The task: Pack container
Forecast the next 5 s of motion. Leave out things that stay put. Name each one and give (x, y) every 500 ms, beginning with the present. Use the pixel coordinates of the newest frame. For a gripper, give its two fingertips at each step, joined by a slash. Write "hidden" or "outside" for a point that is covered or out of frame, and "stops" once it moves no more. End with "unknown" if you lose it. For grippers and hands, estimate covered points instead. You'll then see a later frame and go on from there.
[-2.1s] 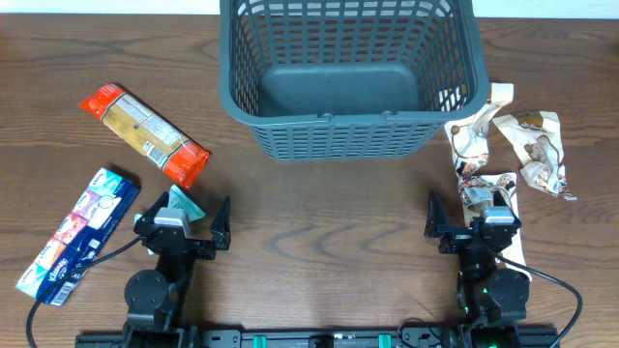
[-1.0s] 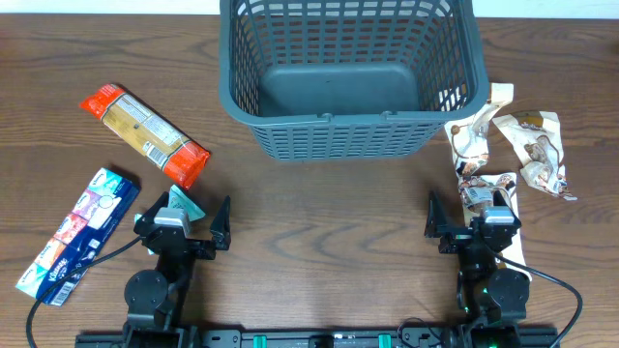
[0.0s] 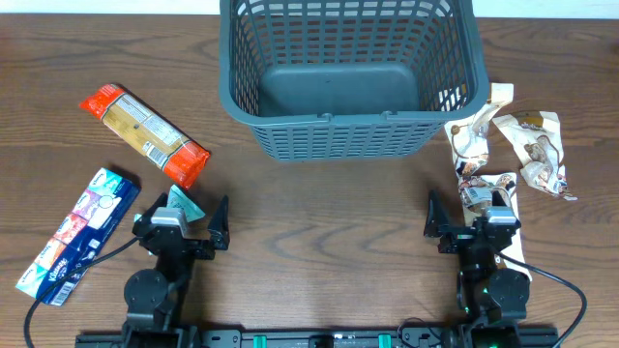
grey plastic basket: (352, 75) (352, 75) (352, 75) (352, 75) (352, 75) (352, 75) (350, 75) (341, 75) (337, 75) (335, 76) (331, 76)
robot's left gripper: (167, 197)/(218, 200) (140, 178)/(198, 174) (150, 175)/(205, 170) (146, 174)/(201, 168) (144, 174)/(200, 168) (145, 178)/(200, 171) stops
robot's right gripper: (439, 192)/(491, 194) (496, 146)/(565, 151) (522, 36)/(585, 31) (543, 21)/(547, 22) (531, 29)/(531, 29) (496, 38)/(496, 38) (482, 37)/(482, 37) (468, 38)/(468, 38) (461, 38)/(461, 38) (455, 38)/(455, 38) (451, 40)/(451, 40)

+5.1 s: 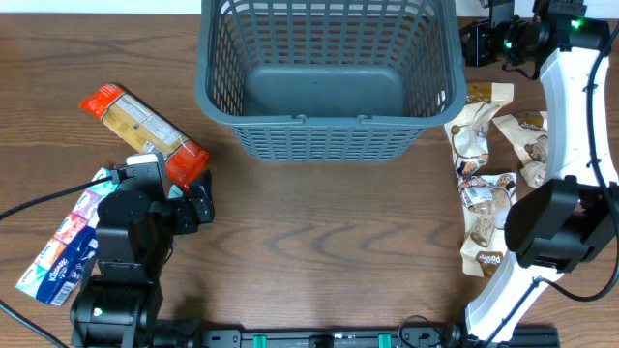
cream and brown snack pouch: (475, 126) (475, 126) (475, 126) (475, 126) (475, 126) (475, 126) (475, 126) (475, 126) (486, 95) (500, 57) (452, 57)
robot's right gripper: (451, 40)/(451, 40) (447, 42)/(447, 42) (447, 42)/(449, 42) (464, 51)/(491, 49) (518, 96)/(569, 108) (488, 124)/(536, 128) (464, 121)/(510, 123) (456, 133)/(488, 135) (470, 134)/(470, 134) (502, 60)/(502, 60) (413, 7)/(413, 7)

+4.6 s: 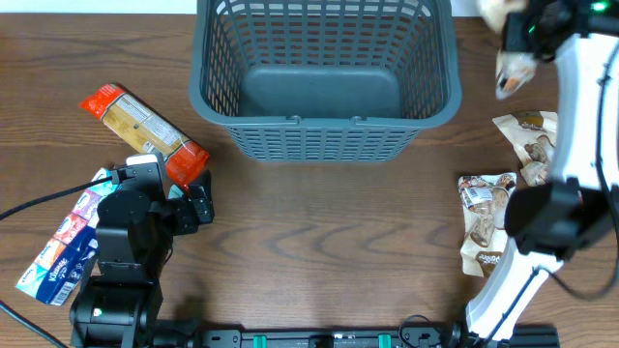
cream and brown snack pouch: (511, 42) (438, 61) (365, 81) (341, 93) (334, 100) stops
robot's right gripper: (517, 32)/(517, 32) (381, 24)/(381, 24) (350, 82)/(350, 82) (345, 124)/(350, 97) (351, 48)/(370, 11) (500, 49)/(551, 39) (501, 126)/(552, 129) (492, 187)/(556, 193) (468, 187)/(521, 189) (459, 202)/(508, 203) (461, 207)/(509, 210)

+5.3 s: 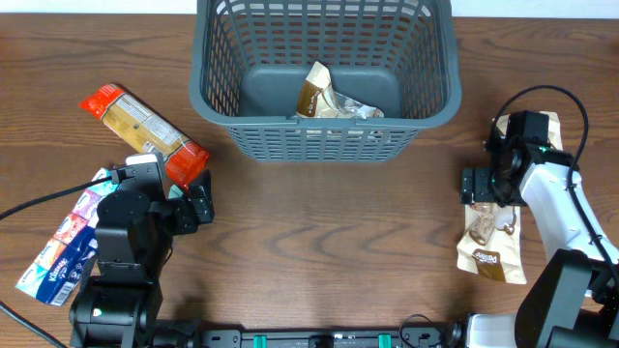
cream and brown snack pouch: (491, 229) (490, 229) (492, 222) (491, 219) (494, 201) (501, 116) (407, 86) (352, 86) (344, 87) (347, 90) (353, 94)
robot's right gripper: (469, 193)/(516, 195) (462, 203)/(507, 203) (472, 196)/(496, 198) (482, 194)/(489, 194) (479, 190)/(488, 191) (519, 59)/(530, 58) (361, 71)/(367, 60) (322, 97)/(325, 88) (319, 98)/(322, 89) (334, 70)/(337, 61) (333, 108)/(336, 101)

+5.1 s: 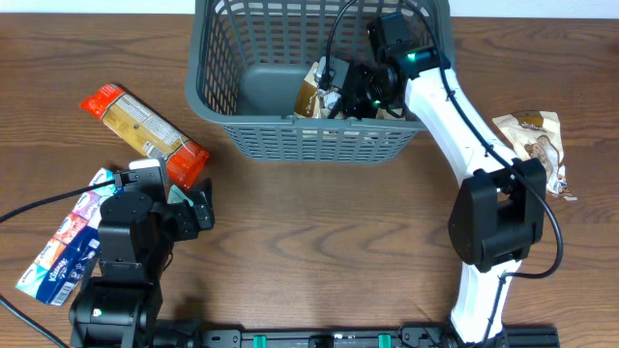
cream and brown snack pouch: (536, 151) (536, 151) (536, 151) (536, 151) (536, 151) (536, 151) (536, 151) (526, 134) (494, 73) (435, 33) (362, 62)
robot's right gripper: (333, 115)/(337, 105) (332, 89)/(340, 64) (513, 6)/outside (576, 101)/outside (536, 136)/(581, 142) (529, 147)/(570, 150) (521, 166)/(558, 168) (523, 161)/(527, 161) (518, 44)/(522, 43) (358, 39)/(360, 33) (286, 67)/(286, 63)

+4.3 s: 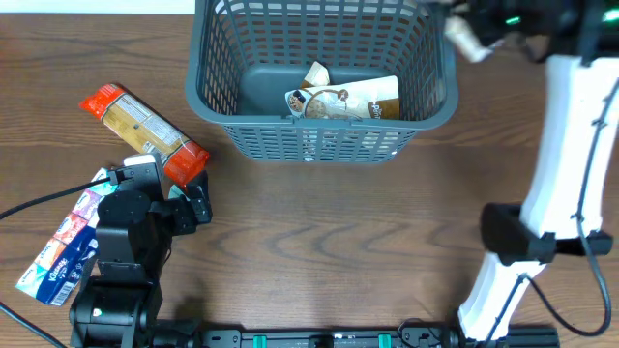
cream and brown snack pouch: (464, 21) (391, 50) (318, 79) (286, 103) stops
robot's left gripper: (141, 184)/(197, 176) (142, 187)/(197, 180) (142, 187)/(197, 180) (142, 187)/(197, 180) (129, 189)/(187, 178) (66, 109)/(114, 69) (86, 129)/(130, 91) (82, 142)/(108, 97) (114, 148)/(140, 110) (127, 146)/(151, 110) (137, 152)/(161, 119)
robot's right gripper: (445, 7)/(449, 3) (294, 46)/(295, 40) (290, 96)/(290, 92) (302, 110)/(306, 81) outside (533, 30)/(597, 11) (533, 37)/(600, 24) (568, 48)/outside (557, 54)/outside stops

